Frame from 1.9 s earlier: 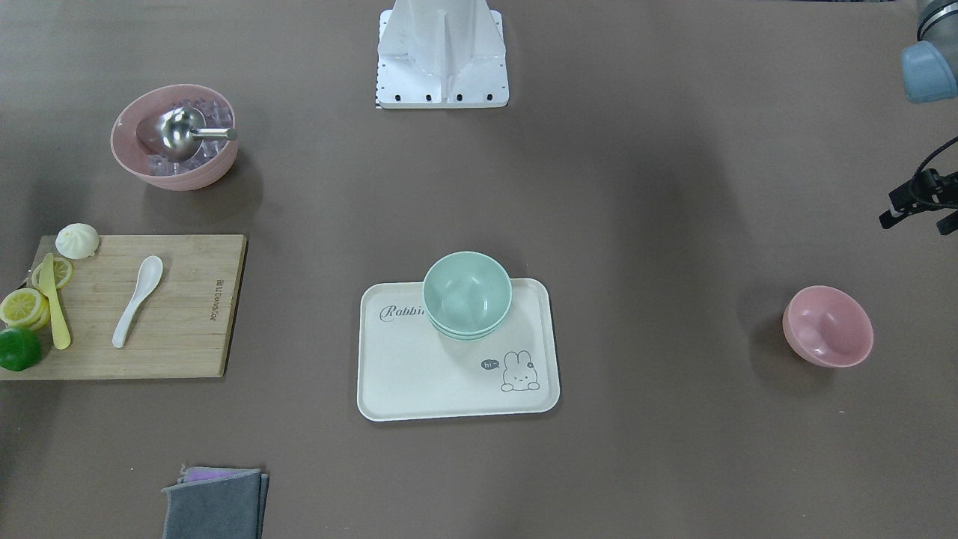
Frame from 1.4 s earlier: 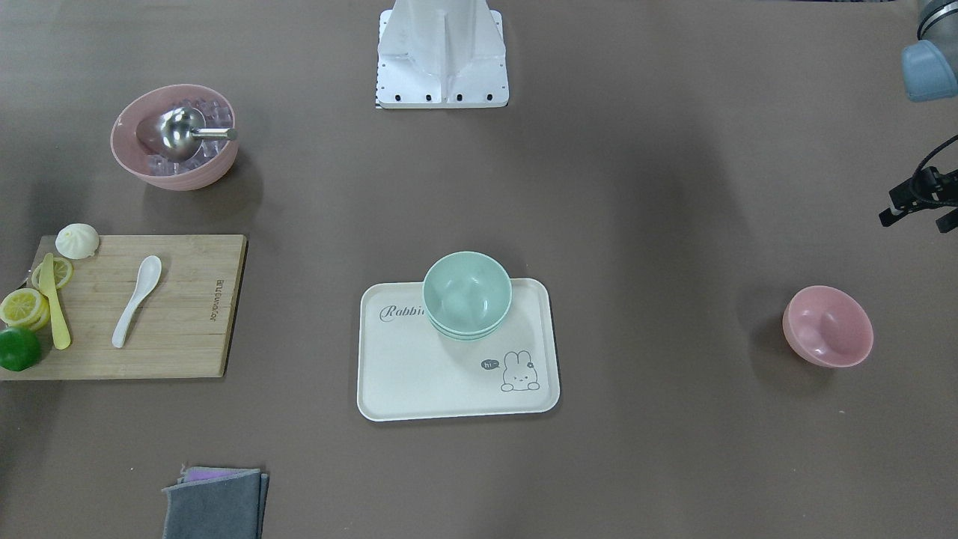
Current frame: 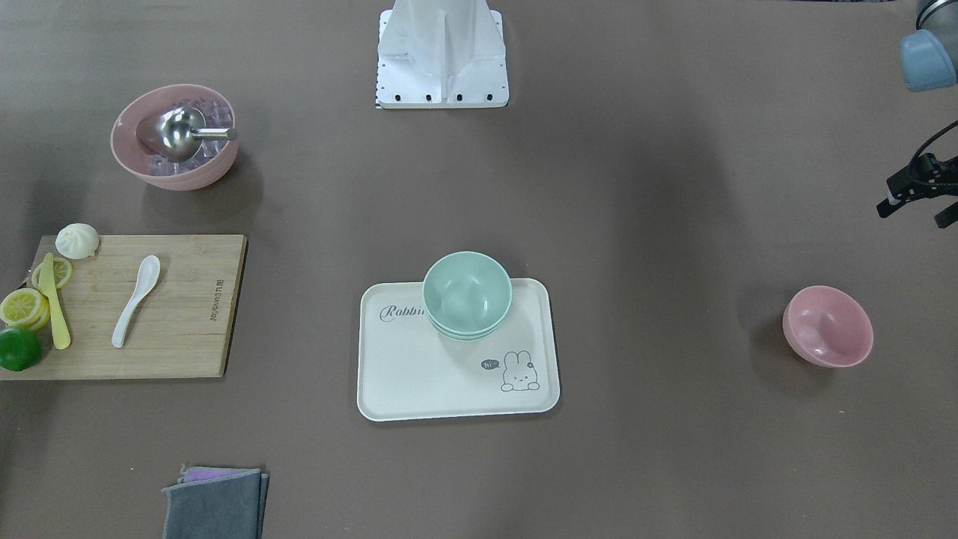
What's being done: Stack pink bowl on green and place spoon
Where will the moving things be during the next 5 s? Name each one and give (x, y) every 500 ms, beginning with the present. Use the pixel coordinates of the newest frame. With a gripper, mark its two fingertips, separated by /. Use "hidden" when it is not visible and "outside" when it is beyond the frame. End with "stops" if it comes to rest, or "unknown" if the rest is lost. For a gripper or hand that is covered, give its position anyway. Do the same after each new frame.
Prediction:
small pink bowl: (828, 326) (828, 326) (828, 326) (828, 326) (828, 326) (828, 326) (828, 326) (828, 326) (828, 326) (826, 327) (758, 340)
robot's left gripper: (938, 223)/(883, 213) (954, 227)/(896, 219) outside/(913, 227) outside/(909, 224) outside/(934, 223) outside/(936, 231) outside/(906, 278) (909, 306)/(858, 302) (889, 311)/(842, 307) (866, 315)/(840, 312) (822, 330)/(820, 330)
robot's right gripper: outside outside outside outside outside outside (21, 307)/outside (70, 310)/(9, 320) (98, 308)/(38, 322) stops

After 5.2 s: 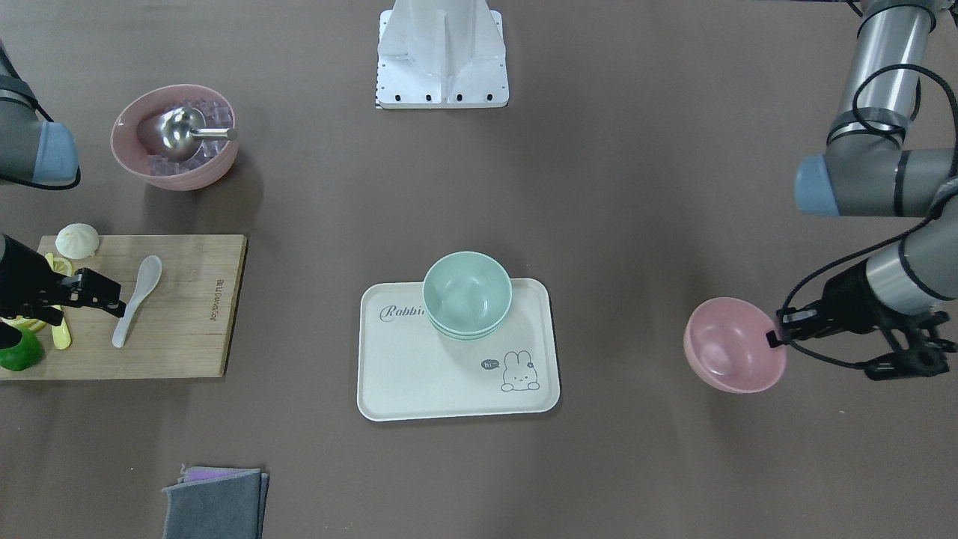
small pink bowl: (735, 344) (606, 331) (489, 317) (482, 299) (475, 283) (471, 278) (469, 287) stops
white spoon: (139, 296) (139, 296) (139, 296) (139, 296) (139, 296) (139, 296) (136, 296) (174, 303) (235, 311) (356, 308) (425, 307)
robot's left gripper: (779, 338)/(777, 338) (621, 330)/(618, 330) (537, 306)/(534, 306) (520, 295)/(518, 296) (523, 274)/(520, 274) (518, 267)/(515, 267) (518, 266)/(511, 266) (544, 261)/(491, 262) (636, 251)/(582, 248) (777, 238)/(724, 229) (801, 237)/(748, 228)
robot's right gripper: (121, 312)/(62, 320) (176, 311)/(125, 313) (172, 306)/(125, 307) (161, 302)/(116, 302) (160, 302)/(114, 301) (159, 302)/(114, 300) (155, 304)/(117, 302) (148, 307)/(144, 307) (249, 318)/(244, 317) (402, 308)/(398, 307) (450, 308)/(446, 307)

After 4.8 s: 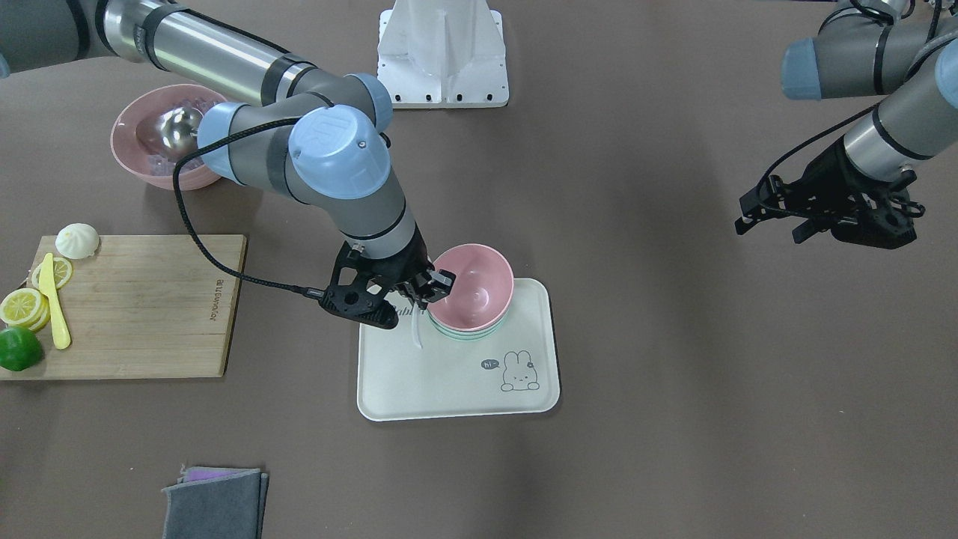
white spoon: (419, 307) (431, 307) (443, 308) (455, 308) stops
robot's left gripper: (798, 237)/(745, 228) (802, 237)/(749, 229) (809, 240)/(755, 233) (877, 258)/(821, 248) outside/(913, 242) outside/(936, 235) stops
robot's right gripper: (437, 308)/(433, 307) (460, 304)/(455, 303) (415, 312)/(368, 301) (171, 346)/(111, 344) outside outside outside stops

